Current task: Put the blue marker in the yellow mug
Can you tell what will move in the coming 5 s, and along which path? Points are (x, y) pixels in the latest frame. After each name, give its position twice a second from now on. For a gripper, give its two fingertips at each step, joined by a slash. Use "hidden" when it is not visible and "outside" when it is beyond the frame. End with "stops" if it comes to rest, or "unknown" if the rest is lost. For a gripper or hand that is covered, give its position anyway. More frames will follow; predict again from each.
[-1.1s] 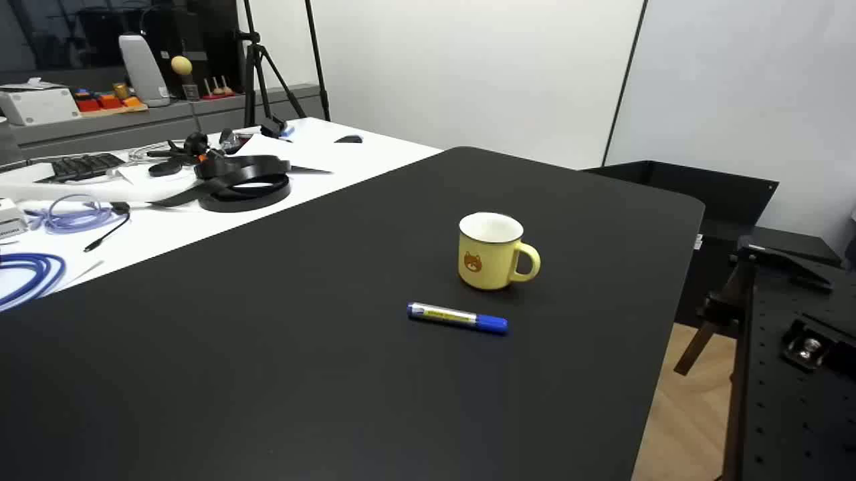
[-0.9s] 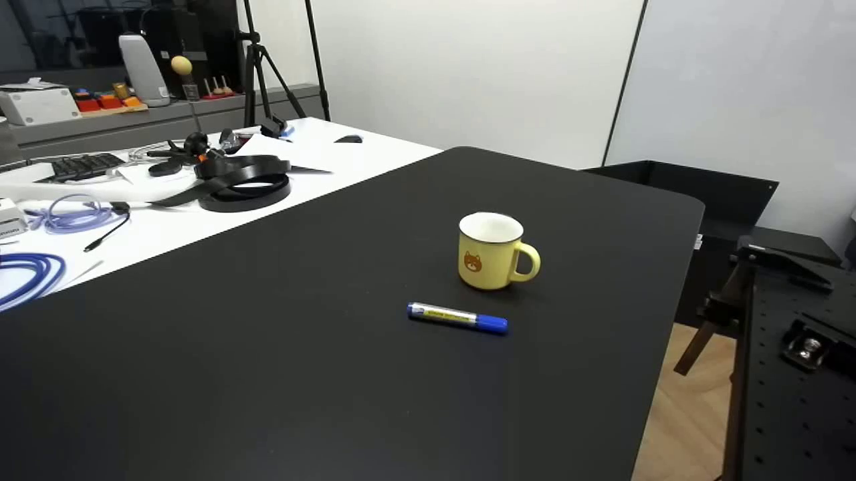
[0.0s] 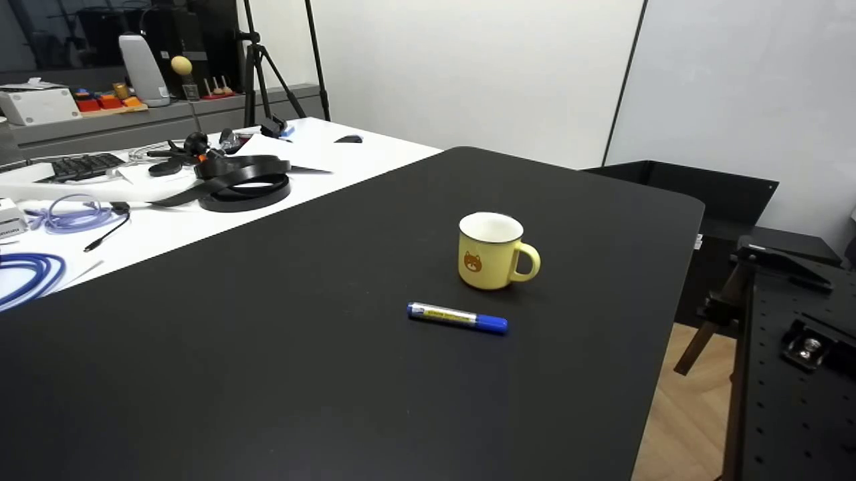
gripper: outside (463, 48)/(432, 67) (455, 82)/(440, 108) (442, 154)/(435, 193) (439, 217)/(423, 258) (440, 213)/(424, 255) (455, 246)/(440, 290) (460, 284)/(446, 334) (469, 299)/(451, 349) (470, 304)/(457, 334) (475, 309)/(470, 318)

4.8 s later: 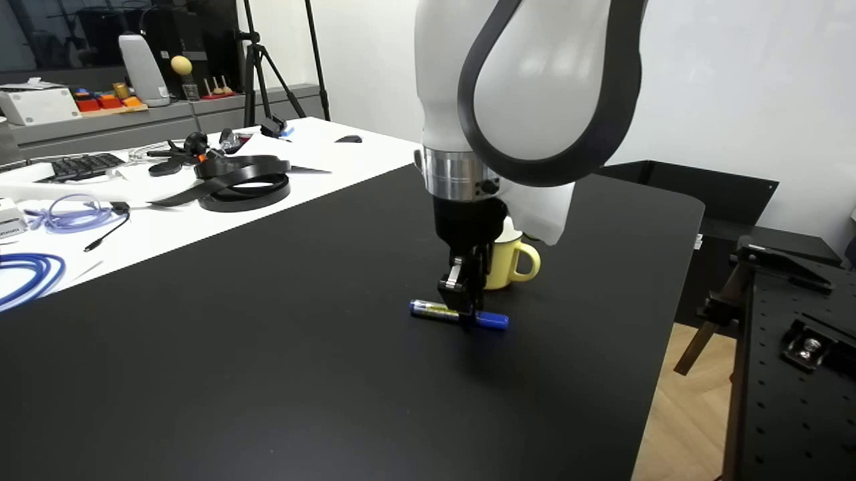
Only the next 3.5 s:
blue marker: (459, 315) (472, 285) (484, 254) (516, 211) (559, 160) (557, 161) (536, 186) (532, 196)
gripper: (474, 308)/(468, 322) (464, 303)/(460, 312) (465, 257)/(461, 267) (564, 167)/(563, 174) (597, 123)/(596, 128) (567, 158)/(566, 162) (546, 183)/(545, 187) (544, 194)/(542, 198)

